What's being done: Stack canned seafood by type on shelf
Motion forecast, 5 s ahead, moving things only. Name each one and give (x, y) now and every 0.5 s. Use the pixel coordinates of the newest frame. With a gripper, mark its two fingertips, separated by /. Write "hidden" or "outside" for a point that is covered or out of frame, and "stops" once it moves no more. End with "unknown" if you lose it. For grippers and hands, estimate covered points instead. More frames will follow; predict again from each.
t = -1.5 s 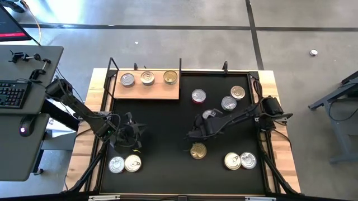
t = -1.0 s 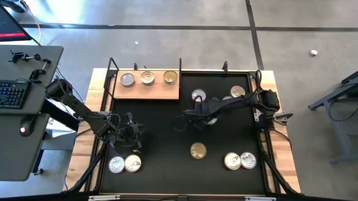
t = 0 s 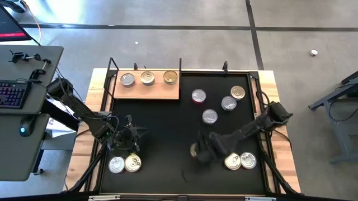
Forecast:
gold can: (198, 151) (187, 149) (177, 147) (169, 145) (169, 143) (170, 142) (170, 141) (171, 141) (171, 141) (172, 140) (171, 136)
left gripper: (148, 129)/(147, 132) (149, 129)/(148, 134) (151, 128)/(149, 136) (153, 129)/(150, 139) (155, 135)/(152, 146) (157, 140)/(153, 153) (162, 143)/(154, 158) (162, 142)/(155, 158) (166, 138)/(160, 154) (170, 134)/(167, 150) (170, 129)/(170, 144)
right gripper: (195, 143)/(197, 159) (186, 141)/(188, 157) (177, 139)/(179, 155) (170, 138)/(172, 153) (173, 136)/(174, 151) (176, 137)/(176, 153) (179, 144)/(177, 159) (179, 143)/(176, 158) stops

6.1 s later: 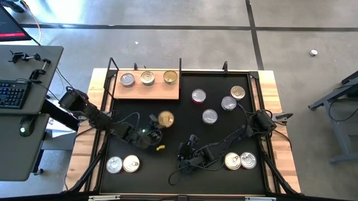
gold can: (166, 119) (167, 100) (168, 93) (169, 90) stops
can with pale gold lid: (232, 161) (232, 161) (232, 161) (232, 161) (232, 161) (232, 161) (232, 161) (232, 161) (231, 159) (229, 155) (227, 152)
left gripper: (161, 113)/(170, 125) (165, 94)/(170, 107) (166, 87)/(170, 100) (166, 84)/(170, 97) (162, 88)/(167, 102) (152, 115)/(152, 128) (151, 136)/(148, 149) (155, 141)/(152, 153) stops
right gripper: (180, 144)/(178, 157) (180, 144)/(178, 157) (180, 144)/(178, 157) (180, 144)/(178, 157) (180, 144)/(178, 157) (185, 149)/(181, 162) (223, 158)/(211, 164) (237, 162)/(222, 165) (238, 160)/(223, 164) (237, 156)/(221, 160) (235, 152)/(220, 156)

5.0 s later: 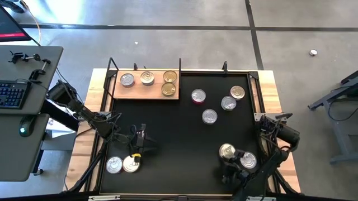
can with pale gold lid: (227, 152) (210, 146) (183, 144) (163, 144) (150, 142) (149, 128) (147, 114) (146, 99) (148, 93) stops
left gripper: (157, 142)/(154, 153) (157, 142)/(154, 153) (151, 143)/(148, 155) (150, 145)/(145, 157) (150, 135)/(146, 150) (149, 120)/(144, 135) (148, 106)/(143, 121) (147, 92)/(142, 106) (151, 87)/(144, 99) stops
right gripper: (235, 152)/(220, 156) (219, 146)/(204, 151) (190, 141)/(178, 149) (177, 149)/(174, 151) stops

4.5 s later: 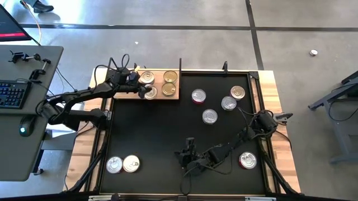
red can with silver lid: (115, 165) (115, 165) (115, 165) (115, 165) (115, 165) (115, 165) (122, 158) (130, 152) (137, 146) (139, 144) (146, 139)
left gripper: (152, 87)/(145, 99) (153, 87)/(144, 99) (151, 87)/(143, 100) (147, 84)/(152, 97) (142, 86)/(149, 99) (141, 119)/(139, 131) (138, 126)/(139, 138) (135, 133)/(140, 146) (131, 139)/(140, 153) (134, 138)/(142, 152) (139, 134)/(148, 147)
right gripper: (176, 151)/(174, 154) (176, 151)/(174, 154) (176, 151)/(174, 154) (176, 151)/(174, 154) (176, 151)/(174, 154) (176, 151)/(174, 154) (175, 150)/(174, 153) (175, 149)/(173, 152) (175, 149)/(173, 151) (167, 146)/(166, 149) (157, 135)/(158, 140)

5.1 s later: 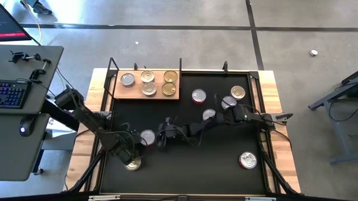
red can with silver lid: (148, 138) (148, 131) (148, 130) (143, 122) (140, 116) (138, 118) (136, 117) (137, 112) stops
can with pale gold lid: (133, 162) (136, 147) (137, 144) stops
left gripper: (140, 133)/(149, 146) (140, 126)/(149, 140) (145, 123)/(151, 138) (141, 115)/(148, 129) (138, 109)/(145, 123) (134, 111)/(143, 124) (130, 112)/(142, 122) (129, 109)/(142, 118) (130, 108)/(143, 117) (131, 106)/(144, 117) (132, 106)/(145, 116)
right gripper: (156, 133)/(157, 138) (155, 137)/(156, 142) (163, 139)/(161, 148) (165, 140)/(163, 150) stops

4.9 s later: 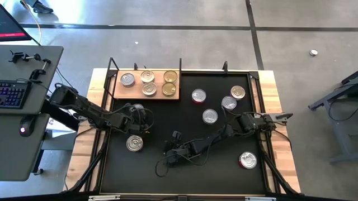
red can with silver lid: (137, 112) (139, 112) (137, 111) (135, 109) (134, 108) (134, 108) (135, 108) (138, 113) (137, 113) (135, 113) (154, 143)
can with pale gold lid: (135, 143) (134, 143) (133, 146) (131, 148) stops
left gripper: (131, 106)/(144, 116) (133, 107)/(146, 117) (130, 105)/(144, 115) (128, 104)/(143, 113) (127, 104)/(141, 112) (127, 105)/(141, 113) (128, 104)/(142, 114) (131, 109)/(144, 119) (131, 108)/(142, 119) (134, 106)/(138, 121) (156, 136)/(148, 149)
right gripper: (165, 141)/(163, 151) (165, 141)/(163, 151) (165, 141)/(163, 151) (165, 141)/(163, 151) (165, 141)/(163, 151) (164, 142)/(163, 151) (164, 142)/(163, 151) (164, 142)/(162, 152) (164, 143)/(162, 152) (162, 146)/(160, 153) (168, 151)/(167, 157)

